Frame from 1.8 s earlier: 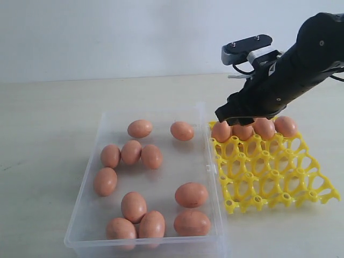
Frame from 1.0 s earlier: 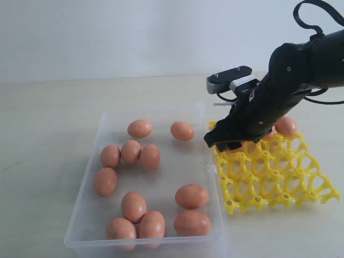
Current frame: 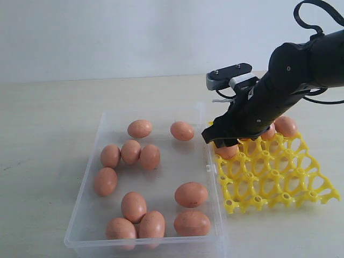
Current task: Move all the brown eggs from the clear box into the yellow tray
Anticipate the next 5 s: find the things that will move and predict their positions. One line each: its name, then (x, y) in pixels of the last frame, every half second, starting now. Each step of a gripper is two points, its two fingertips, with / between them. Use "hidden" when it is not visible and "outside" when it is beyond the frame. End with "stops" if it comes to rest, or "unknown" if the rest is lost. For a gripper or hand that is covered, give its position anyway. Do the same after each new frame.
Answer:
robot's right gripper: (216, 143)/(237, 135) (218, 143)/(242, 133) (265, 143)/(270, 141) (269, 169)/(269, 169) (234, 187)/(234, 187) (229, 160)/(232, 159) (159, 95)/(187, 87) (140, 121)/(166, 118) (139, 141)/(164, 140) (139, 149)/(163, 149) (135, 146)/(159, 147)

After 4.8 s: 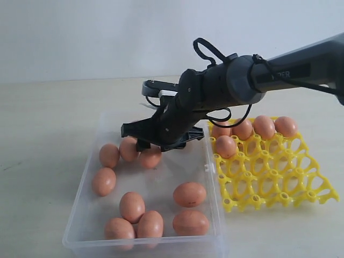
brown egg: (150, 156) (151, 158) (152, 154) (155, 131) (180, 106) (235, 119) (250, 134) (250, 140) (250, 143) stops
brown egg: hidden hidden hidden hidden (170, 137) (166, 143) (140, 170) (127, 183) (124, 184) stops
robot's right gripper: (138, 149)/(162, 149) (135, 152)/(159, 152) (137, 158)/(160, 157) (139, 157)/(160, 154) (153, 97)/(176, 94) (234, 112)/(258, 109) (233, 130)/(256, 127) (236, 124)/(259, 121) (235, 123)/(261, 120) (212, 105)/(213, 105) (162, 169)/(179, 150)

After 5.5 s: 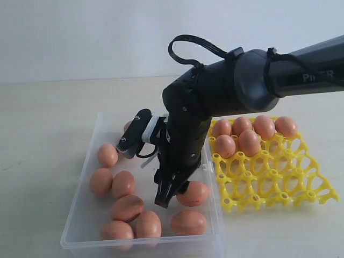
brown egg: (193, 193) (192, 193) (186, 189) hidden (151, 155) (148, 148) (146, 147) (146, 147) (146, 147) (146, 141) (146, 134)
robot's right gripper: (170, 192)/(181, 166) (170, 193)/(181, 166) (173, 199)/(180, 170) (162, 194)/(170, 166) (155, 161)/(178, 150) (141, 138)/(166, 139) (138, 133)/(162, 133) (138, 139)/(160, 131) (130, 142)/(152, 133) (134, 155)/(154, 146) (133, 142)/(151, 133)

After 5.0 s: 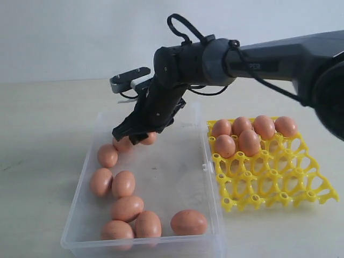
brown egg: (146, 134) hidden hidden hidden (279, 140) (279, 138) (280, 138) (274, 144) stops
robot's right gripper: (133, 142)/(151, 133) (167, 124)/(187, 113) (240, 114)/(264, 106) (257, 126)/(281, 121) (261, 135)/(284, 131) (263, 130)/(287, 126) (263, 129)/(287, 125) (263, 129)/(287, 125) (223, 134)/(228, 133) (141, 174)/(160, 161) (169, 225)/(183, 197)

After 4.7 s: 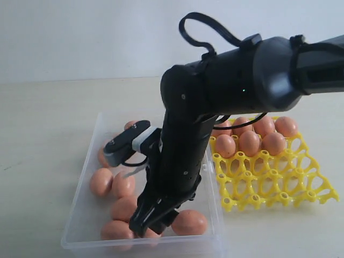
brown egg: (189, 223) (189, 223) (189, 223) (189, 223) (188, 219) (189, 187) (233, 120) (267, 123) (296, 126) (299, 130) (299, 137)
robot's right gripper: (152, 228)/(172, 203) (170, 220)/(183, 192) (169, 225)/(182, 196) (173, 232)/(183, 202) (173, 238)/(183, 209) (157, 195)/(168, 172) (218, 98)/(240, 85) (289, 86)/(315, 82) (280, 112)/(304, 110) (289, 111)/(313, 111) (286, 121)/(310, 121)

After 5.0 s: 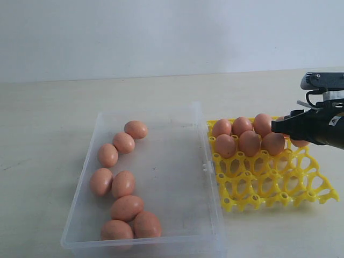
brown egg: (124, 184) (124, 184) (124, 184) (124, 184) (124, 184) (124, 184) (124, 184) (124, 184) (125, 184) (129, 180) (131, 162)
robot's right gripper: (286, 121)/(310, 121) (286, 119)/(309, 118) (284, 118)/(307, 118) (282, 118)/(309, 118) (277, 96)/(278, 96) (158, 154)/(165, 150) (121, 169)/(146, 158) (109, 180)/(136, 175) (109, 177)/(135, 174) (112, 179)/(133, 176) (110, 157)/(132, 150)

